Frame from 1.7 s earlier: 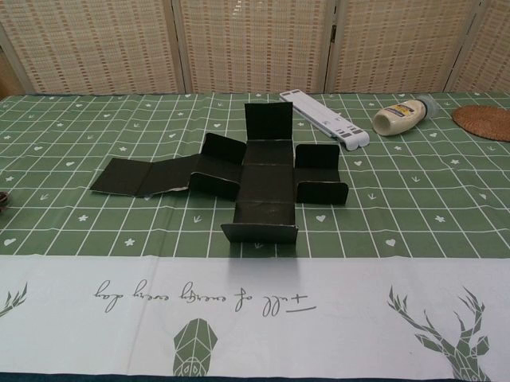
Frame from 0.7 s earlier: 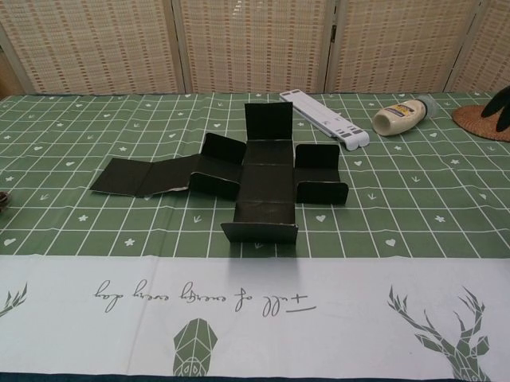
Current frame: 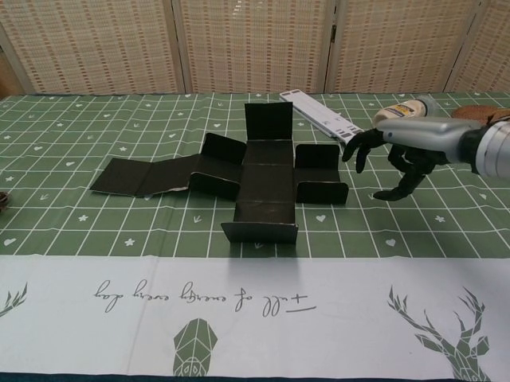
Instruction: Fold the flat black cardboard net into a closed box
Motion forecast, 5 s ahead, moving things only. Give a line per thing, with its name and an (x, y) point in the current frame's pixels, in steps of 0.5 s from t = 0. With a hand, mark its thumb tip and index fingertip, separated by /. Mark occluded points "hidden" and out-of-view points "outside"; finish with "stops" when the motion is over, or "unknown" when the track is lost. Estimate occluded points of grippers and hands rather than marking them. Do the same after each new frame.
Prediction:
black cardboard box net: (245, 177) (243, 179) (242, 192) (241, 203) (242, 203) (251, 196) (264, 189) (265, 189) (258, 190) (217, 203) (197, 206)
right robot hand: (374, 196)/(343, 160) (334, 213)/(309, 187) (321, 209)/(285, 173) (296, 197)/(254, 161) (247, 174)/(215, 163) (252, 169)/(229, 165) (304, 162)/(275, 149) (372, 180)/(335, 167) (368, 209)/(331, 196) (279, 231)/(236, 216) (258, 180)/(211, 156)

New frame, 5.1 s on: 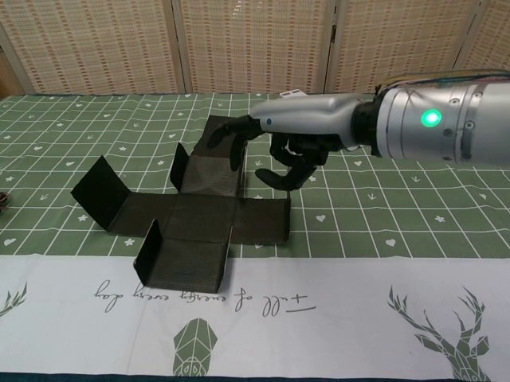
black cardboard box net: (195, 206) (195, 206) (196, 206) (220, 209) (262, 217) (269, 218) (269, 218) (269, 218) (269, 214) (268, 207) (264, 190)
right robot hand: (257, 172)/(210, 146) (242, 154)/(205, 142) (235, 143)/(207, 144) (271, 160)/(245, 167) (325, 177)/(290, 177) (358, 199)/(300, 153) (371, 201)/(314, 149) (358, 204)/(302, 156) (351, 202)/(303, 160) (348, 199)/(309, 159) (336, 194)/(314, 149)

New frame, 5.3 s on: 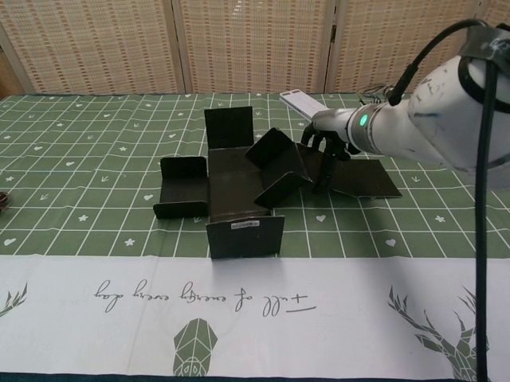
black cardboard box net: (253, 183) (247, 195) (247, 195) (247, 195) (247, 195) (247, 195) (249, 197) (245, 191) (241, 192) stops
right robot hand: (317, 191)/(303, 146) (318, 193)/(292, 133) (338, 208)/(301, 149) (335, 205)/(296, 151) (333, 206)/(291, 152) (335, 209)/(296, 160) (335, 210)/(300, 166) (329, 204)/(296, 156) (324, 199)/(290, 148) (324, 196)/(288, 142) (324, 193)/(288, 138)
left robot hand: outside outside outside outside outside outside outside outside (30, 181)/(69, 123) (80, 200)/(122, 123) (100, 210)/(143, 141)

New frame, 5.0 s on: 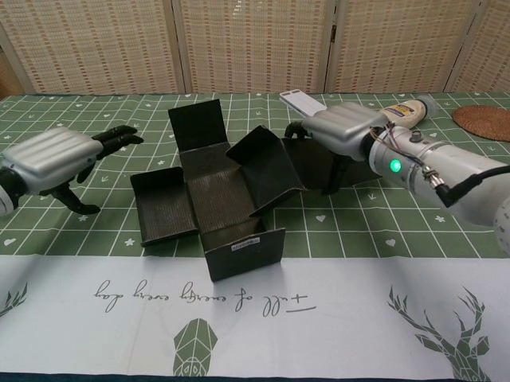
black cardboard box net: (241, 190) (241, 191) (243, 193) (245, 195) (251, 203) (252, 209) (251, 214) stops
right robot hand: (324, 193)/(288, 138) (321, 193)/(285, 138) (318, 195)/(282, 140) (317, 190)/(276, 138) (316, 188)/(264, 141) (314, 188)/(254, 145) (311, 186)/(245, 147) (309, 184)/(238, 149) (307, 182)/(234, 151) (304, 181)/(224, 148) (298, 178)/(215, 138)
left robot hand: (100, 210)/(143, 141) (122, 210)/(160, 138) (146, 208)/(179, 134) (171, 205)/(204, 119) (197, 208)/(220, 125) (204, 213)/(223, 141) (207, 222)/(226, 157) (210, 230)/(227, 167) (212, 235)/(227, 179) (214, 236)/(226, 183) (215, 236)/(225, 184)

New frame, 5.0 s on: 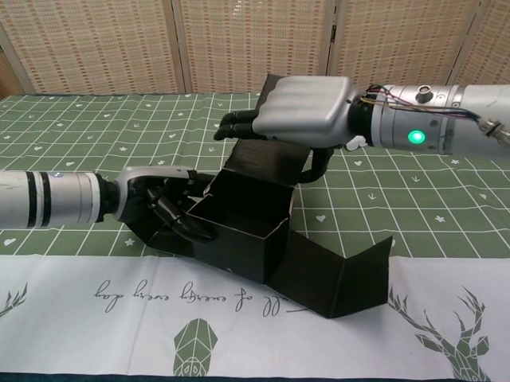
black cardboard box net: (251, 217) (241, 203) (222, 171) (208, 138) (195, 107) (194, 111) (201, 135) (208, 162) (216, 189) (223, 205) (224, 208)
right robot hand: (298, 178)/(215, 138) (305, 169)/(229, 95) (357, 137)/(306, 49) (366, 129)/(335, 23) (350, 141)/(335, 13) (304, 114)/(315, 0) (288, 131)/(260, 4) (270, 157)/(226, 36) (267, 200)/(212, 108) (265, 231)/(209, 166) (262, 235)/(209, 180)
left robot hand: (215, 236)/(225, 184) (203, 217)/(211, 173) (181, 183)/(186, 151) (166, 139)/(171, 124) (158, 97)/(163, 99) (154, 112)/(159, 105) (167, 153)/(178, 123) (179, 186)/(193, 144) (189, 217)/(205, 166) (196, 237)/(213, 179) (198, 239)/(216, 179)

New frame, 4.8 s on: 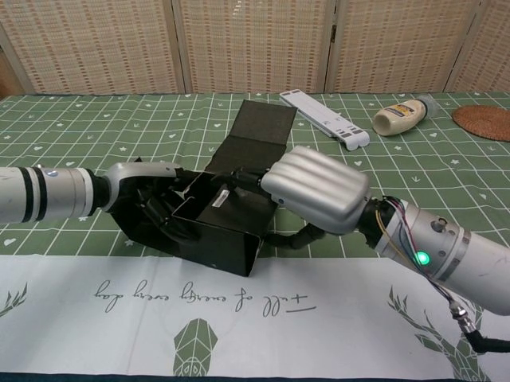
black cardboard box net: (223, 207) (224, 209) (224, 209) (225, 209) (225, 209) (226, 210) (228, 210) (229, 210) (229, 210) (229, 205) (233, 203)
right robot hand: (265, 238)/(211, 181) (259, 233)/(206, 180) (259, 234)/(205, 183) (260, 235)/(209, 190) (260, 235)/(218, 202) (262, 237)/(230, 214) (266, 241)/(243, 224) (268, 240)/(248, 224) (271, 237)/(249, 220) (272, 213)/(218, 182) (296, 192)/(234, 157)
left robot hand: (198, 238)/(215, 180) (199, 240)/(218, 178) (200, 240)/(219, 178) (201, 240)/(220, 178) (203, 240)/(222, 179) (205, 241)/(224, 180) (206, 243)/(225, 181) (208, 242)/(226, 182) (209, 241)/(226, 182) (207, 237)/(225, 179) (205, 228)/(224, 164)

